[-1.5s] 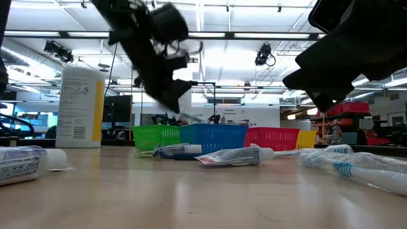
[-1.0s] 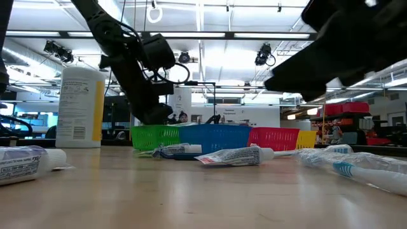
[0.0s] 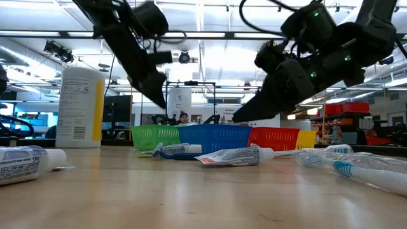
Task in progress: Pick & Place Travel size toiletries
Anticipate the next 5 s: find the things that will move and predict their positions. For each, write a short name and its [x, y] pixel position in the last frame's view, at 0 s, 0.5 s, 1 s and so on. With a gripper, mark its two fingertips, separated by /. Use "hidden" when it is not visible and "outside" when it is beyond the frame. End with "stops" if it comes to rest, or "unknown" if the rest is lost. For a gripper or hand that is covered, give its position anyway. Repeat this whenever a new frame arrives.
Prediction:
small clear toiletry packet: hidden hidden hidden hidden hidden [58, 144] [135, 109] [199, 98] [210, 124] [212, 128] hidden
robot's left gripper: [161, 104]/[165, 107] [155, 97]/[155, 96] [70, 126]/[53, 123] outside outside [33, 160]/[22, 163] [152, 105]/[150, 107] [223, 82]/[223, 81] [215, 127]/[216, 127] [213, 127]/[215, 128] [209, 131]/[211, 133]
robot's right gripper: [235, 118]/[234, 121] [239, 124]/[236, 127] [240, 126]/[237, 129] [239, 126]/[236, 129] [239, 126]/[236, 129] [244, 127]/[240, 133] [249, 128]/[243, 134] [249, 129]/[246, 135] [253, 129]/[249, 135] [262, 141]/[257, 145] [261, 112]/[256, 118]

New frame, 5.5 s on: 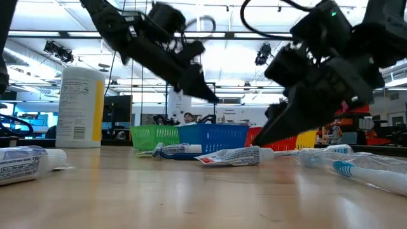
white and red toothpaste tube: [235, 156] [231, 156] [227, 154] [225, 140] [242, 116] [268, 119] hidden hidden hidden hidden hidden
robot's left gripper: [215, 99]/[218, 99] [204, 70]/[207, 67] [176, 81]/[178, 77] [171, 81]/[173, 77] [171, 82]/[173, 79] [170, 82]/[172, 81] [170, 82]/[172, 80] [168, 79]/[171, 80] [168, 80]/[172, 81] [171, 78]/[175, 78] [172, 79]/[176, 78]
robot's right gripper: [264, 142]/[254, 146] [268, 157]/[259, 159] [265, 155]/[261, 156] [257, 142]/[254, 144] [265, 109]/[264, 109] [276, 121]/[279, 121] [269, 123]/[276, 123] [290, 90]/[291, 94] [279, 67]/[273, 78] [228, 128]/[226, 132] [222, 163]/[221, 161]

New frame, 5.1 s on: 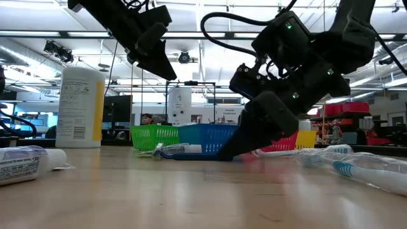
blue disposable razor: [192, 155] [206, 128] [277, 100] [295, 125] hidden hidden hidden hidden hidden hidden hidden
wrapped toothbrush: [303, 152] [303, 152] [303, 152] [303, 152] [303, 152] [303, 152] [303, 152] [303, 152] [298, 145] [286, 128] [274, 111]
robot's left gripper: [172, 79]/[176, 78] [173, 79]/[176, 78] [173, 78]/[177, 77] [177, 75]/[180, 74] [177, 75]/[180, 74] [176, 76]/[180, 73] [161, 82]/[164, 77] [148, 75]/[150, 69] [154, 75]/[156, 71] [158, 77]/[160, 75] [159, 76]/[161, 74]
robot's right gripper: [222, 163]/[222, 162] [233, 127]/[233, 127] [291, 99]/[293, 98] [301, 124]/[304, 123] [297, 129]/[304, 128] [273, 101]/[280, 103] [248, 20]/[244, 29] [267, 3]/[255, 16] [326, 130]/[316, 130] [317, 159]/[311, 156] [302, 152]/[301, 152]

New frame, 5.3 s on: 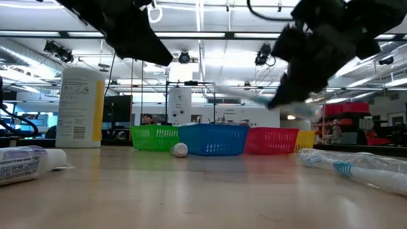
wrapped toothbrush: [267, 101] [246, 51] [231, 17] [225, 13] [219, 18] [215, 20] [213, 18] [209, 33] [189, 71] [168, 105] [166, 130]
robot's left gripper: [169, 63]/[172, 60] [182, 45]/[186, 40] [207, 28]/[210, 19] [208, 17]/[212, 4] [208, 22]/[212, 10] [207, 22]/[212, 11] [211, 8]/outside [212, 7]/[213, 6] [199, 58]/[199, 57] [173, 105]/[173, 105] [170, 125]/[173, 125]
robot's right gripper: [269, 105]/[268, 106] [231, 41]/[230, 42] [230, 21]/[229, 22] [220, 11]/[220, 12] [216, 15]/[216, 16] [214, 19]/[214, 20] [213, 22]/[212, 23] [212, 26]/[212, 28] [218, 73]/[220, 77] [228, 96]/[229, 100] [234, 99]/[234, 104]

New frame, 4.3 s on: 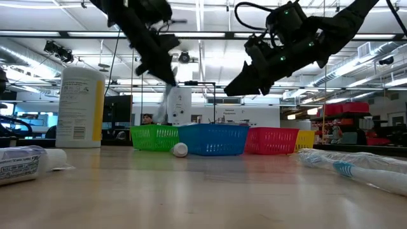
wrapped toothbrush: [169, 95] [167, 120] [165, 129] stops
white toothpaste tube with dark print: [19, 165] [19, 165] [19, 165] [19, 165] [19, 165] [19, 165] [19, 165] [19, 165] [21, 166] [29, 173] [31, 175]
robot's left gripper: [175, 86]/[176, 85] [167, 125]/[169, 125] [170, 115]/[175, 114] [190, 85]/[195, 85] [212, 82]/[215, 79] [189, 108]/[189, 107] [150, 125]/[150, 121] [78, 130]/[81, 123] [2, 139]/outside outside [23, 113]/[24, 101]
robot's right gripper: [224, 91]/[227, 94] [229, 94]/[230, 99] [240, 101]/[239, 106] [272, 95]/[264, 103] [329, 83]/[310, 97] [376, 128]/[365, 141] [396, 157]/[394, 160] [286, 133]/[285, 134] [238, 74]/[237, 81] [233, 69]/[231, 75] [234, 70]/[232, 76]

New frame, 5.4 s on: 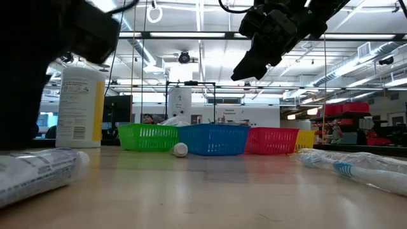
blue basket: [213, 140] [213, 140] [213, 140] [213, 140] [212, 140] [210, 140] [206, 140] stops
white toothpaste tube: [179, 150] [179, 150] [179, 150] [179, 150] [179, 150] [177, 150] [169, 150] [163, 150] stops
clear plastic toiletry packet: hidden hidden [95, 122] [159, 107] [214, 109] [219, 125] hidden hidden hidden hidden hidden
robot's left gripper: [12, 149]/[18, 142] outside [66, 161]/[68, 162] [163, 100]/[165, 101] [217, 100]/[219, 100] [206, 131]/[208, 131] [198, 138]/[200, 140] [197, 106]/[199, 106] [147, 124]/[143, 126] [161, 140]/[159, 143] [164, 147]/[162, 150]
robot's right gripper: [236, 72]/[234, 78] [236, 72]/[234, 78] [236, 72]/[234, 78] [252, 74]/[248, 82] [295, 118]/[293, 127] [305, 126]/[303, 135] [301, 122]/[298, 131] [302, 122]/[295, 129] [298, 118]/[292, 126] [291, 110]/[284, 119] [290, 110]/[284, 119]

